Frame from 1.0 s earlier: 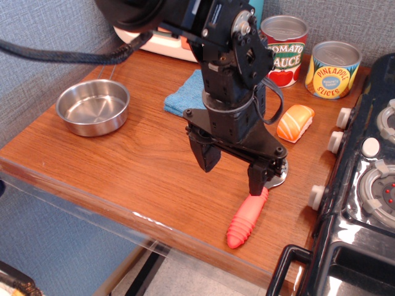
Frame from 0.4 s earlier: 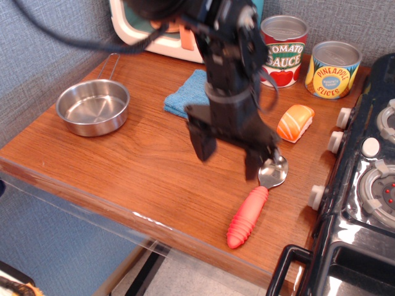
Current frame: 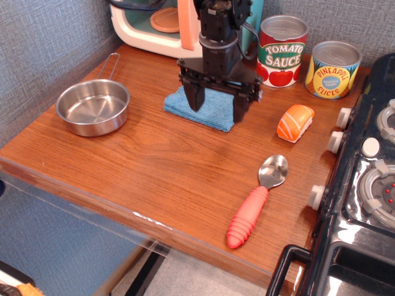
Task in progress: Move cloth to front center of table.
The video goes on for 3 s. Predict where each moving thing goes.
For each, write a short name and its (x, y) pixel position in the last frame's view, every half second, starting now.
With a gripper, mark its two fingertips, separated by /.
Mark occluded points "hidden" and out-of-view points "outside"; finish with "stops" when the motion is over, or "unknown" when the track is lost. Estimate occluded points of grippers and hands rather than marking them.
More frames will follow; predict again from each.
blue cloth: (212, 100) (212, 100) (212, 101) (204, 117) (175, 173) (158, 186) (160, 186)
black robot gripper: (196, 110)/(238, 121) (191, 107)/(229, 118) (189, 106)/(223, 118) (180, 124)/(214, 137) (148, 176)/(186, 193) (126, 196)/(167, 215) (131, 162)/(178, 182)

